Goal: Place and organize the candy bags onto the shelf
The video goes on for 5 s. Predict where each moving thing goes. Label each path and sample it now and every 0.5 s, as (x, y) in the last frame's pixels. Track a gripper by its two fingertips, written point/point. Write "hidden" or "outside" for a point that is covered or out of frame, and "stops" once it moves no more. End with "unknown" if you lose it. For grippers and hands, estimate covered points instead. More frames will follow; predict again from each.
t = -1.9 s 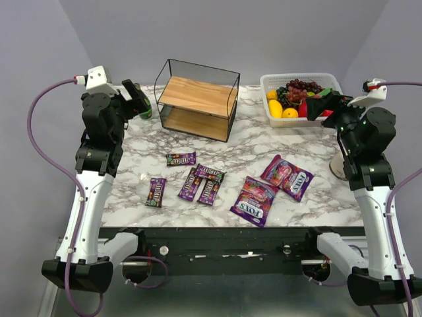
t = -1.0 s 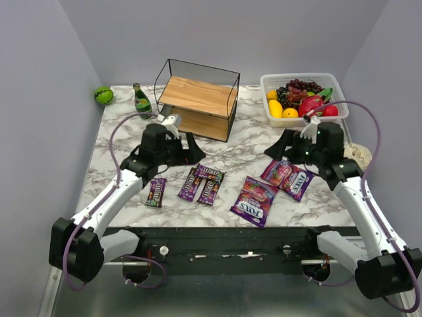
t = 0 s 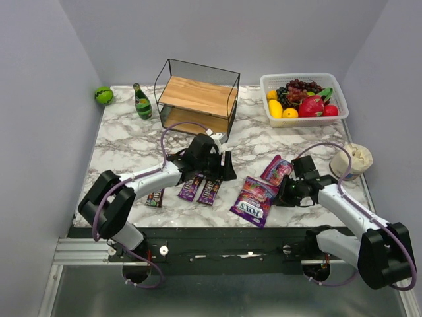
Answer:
purple Fox's candy bag: (255, 201) (248, 199) (245, 196) (245, 196) (245, 196) (239, 187) (236, 182) (235, 182) (234, 190) (220, 190) (217, 190)
purple M&M's packet: (210, 174) (210, 174) (210, 174) (210, 174) (210, 174) (209, 172) (207, 171) (204, 170) (203, 169) (198, 165) (197, 164)
purple M&M's packet: (191, 184) (191, 184) (191, 184) (191, 184) (191, 184) (191, 186) (191, 186) (189, 185) (184, 183) (175, 182) hidden
purple M&M's packet: (210, 190) (209, 190) (208, 190) (208, 190) (208, 190) (208, 188) (207, 186) hidden hidden (189, 179) (189, 179)
robot's left gripper: (223, 174)/(236, 177) (215, 169)/(230, 172) (199, 154)/(216, 155) (188, 170)/(206, 170) (181, 174)/(200, 173) (179, 173)/(198, 172) (193, 177)/(211, 174) (219, 198)/(230, 196) (219, 195)/(227, 192) (196, 181)/(206, 177) (194, 192)/(208, 185)
robot's right gripper: (273, 203)/(276, 204) (260, 210)/(263, 211) (233, 178)/(241, 178) (239, 181)/(253, 177) (239, 195)/(254, 186) (235, 186)/(253, 185) (241, 162)/(255, 165) (245, 156)/(253, 158) (245, 181)/(251, 183) (231, 193)/(238, 196) (230, 189)/(242, 190)

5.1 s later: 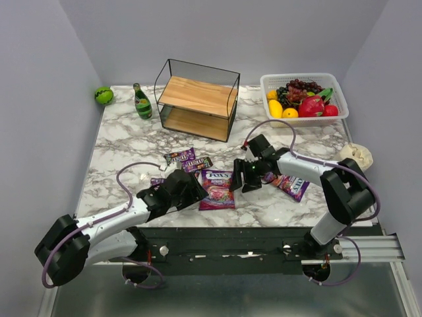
purple Fox's candy bag: (217, 190) (215, 190) (211, 190) (211, 190) (211, 191) (209, 190) (208, 195) (204, 178) (192, 132) (182, 92) (185, 91)
robot's left gripper: (193, 200)/(207, 193) (195, 213)/(208, 201) (198, 212)/(208, 198) (196, 212)/(205, 197) (196, 212)/(205, 197) (196, 208)/(203, 196) (199, 201)/(202, 197) (194, 178)/(195, 176) (166, 105)/(168, 103) (174, 90)/(175, 88) (173, 95)/(177, 88)
robot's right gripper: (230, 190)/(241, 192) (224, 193)/(227, 194) (217, 191)/(217, 191) (223, 195)/(231, 198) (221, 201)/(221, 201) (216, 200)/(216, 200) (215, 205)/(215, 206) (223, 196)/(231, 201) (227, 172)/(237, 176) (234, 160)/(244, 165) (244, 155)/(254, 161)

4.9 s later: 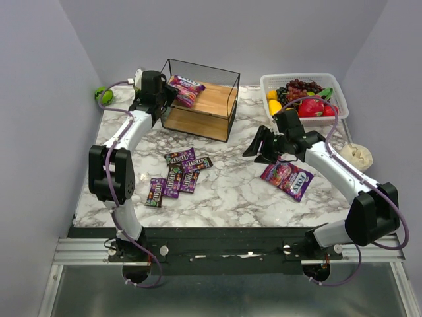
purple Fox's candy bag: (287, 178) (287, 178) (287, 178) (287, 178) (287, 178) (287, 178) (285, 177) (272, 179) (270, 180) (269, 180) (262, 182)
cream wrapped paper roll: (351, 161) (351, 161) (351, 161) (351, 161) (351, 161) (351, 161) (347, 156) (336, 140) stops
robot's left gripper: (174, 93)/(177, 89) (170, 101)/(178, 87) (168, 105)/(173, 97) (169, 96)/(169, 96) (167, 99)/(171, 93) (162, 104)/(174, 88) (170, 137)/(186, 126) (185, 154)/(201, 146) (193, 160)/(210, 153) (205, 170)/(222, 164) (219, 174)/(235, 170)
robot's right gripper: (244, 155)/(254, 161) (246, 154)/(256, 160) (247, 154)/(257, 160) (249, 154)/(259, 160) (272, 156)/(282, 163) (307, 168)/(315, 178) (299, 165)/(307, 173) (280, 165)/(289, 171) (285, 164)/(296, 172) (280, 173)/(292, 181) (270, 175)/(280, 182)

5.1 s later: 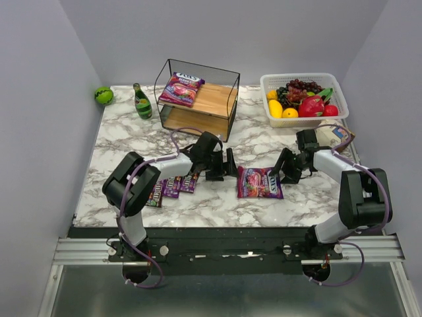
purple Fox's candy bag: (260, 182) (259, 183) (258, 183) (258, 183) (249, 176) (213, 130) (197, 99) (198, 89) (213, 95) (215, 98) (215, 99)
robot's left gripper: (224, 179)/(239, 176) (237, 182)/(249, 179) (245, 183)/(251, 181) (247, 182)/(248, 182) (240, 176)/(241, 175) (204, 124)/(204, 123) (187, 94)/(187, 94) (197, 83)/(197, 83) (210, 93)/(210, 93) (213, 101)/(213, 100) (214, 111)/(219, 98)
robot's right gripper: (270, 175)/(280, 182) (271, 179)/(276, 182) (271, 180)/(274, 182) (275, 178)/(283, 183) (284, 169)/(293, 175) (285, 165)/(294, 171) (284, 164)/(293, 170) (285, 165)/(295, 171) (286, 168)/(295, 173) stops

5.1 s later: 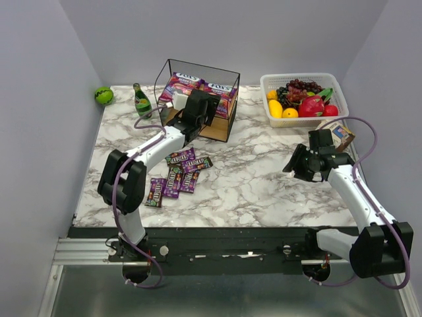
purple M&M's packet: (179, 157) (179, 157) (179, 157) (179, 157) (180, 157) (181, 156) (192, 153) (192, 153) (192, 153) (194, 154) (191, 168)
purple M&M's packet: (197, 164) (197, 164) (197, 164) (197, 164) (197, 164) (198, 165) (212, 167) (212, 167) (212, 167) (212, 168) (214, 175)
purple M&M's packet: (173, 182) (173, 182) (173, 182) (173, 182) (173, 182) (174, 182) (185, 186) stops
purple M&M's packet: (189, 179) (189, 179) (189, 179) (189, 179) (189, 179) (190, 180) (206, 197) stops
robot's left gripper: (213, 111)/(219, 97) (197, 111)/(207, 95) (147, 119)/(164, 105) (134, 171)/(150, 158) (147, 179)/(156, 171) (172, 165)/(179, 160) (195, 175)/(203, 171) (182, 170)/(193, 163) (182, 167)/(190, 160) (186, 162)/(186, 162) (181, 176)/(181, 175)
robot's right gripper: (285, 170)/(295, 176) (284, 171)/(293, 176) (272, 161)/(287, 170) (239, 160)/(252, 166) (217, 173)/(229, 177) (219, 171)/(232, 173) (220, 173)/(234, 175) (216, 169)/(229, 172) (219, 173)/(233, 176) (220, 174)/(234, 177) (206, 170)/(210, 169)

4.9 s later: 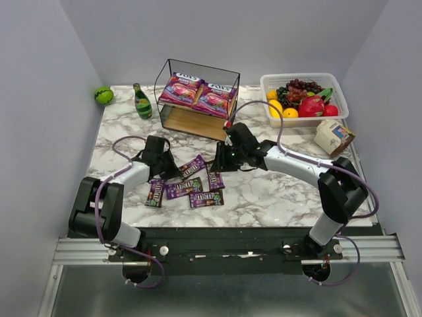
purple M&M's packet: (191, 167) (191, 169) (191, 169) (191, 169) (188, 158) (180, 136) (175, 124) (173, 119) stops
robot's left gripper: (182, 174)/(182, 174) (177, 179)/(186, 175) (180, 177)/(185, 173) (183, 174)/(184, 174) (178, 167)/(178, 167) (174, 138)/(174, 138) (169, 127)/(169, 127) (168, 120)/(168, 120) (168, 121)/(168, 120) (168, 127)/(169, 122) (168, 124)/(168, 124)
robot's right gripper: (211, 170)/(217, 171) (194, 165)/(198, 165) (193, 167)/(197, 167) (194, 167)/(197, 167) (202, 161)/(206, 161) (217, 148)/(223, 148) (246, 160)/(254, 161) (258, 170)/(266, 171) (262, 170)/(270, 172) stops

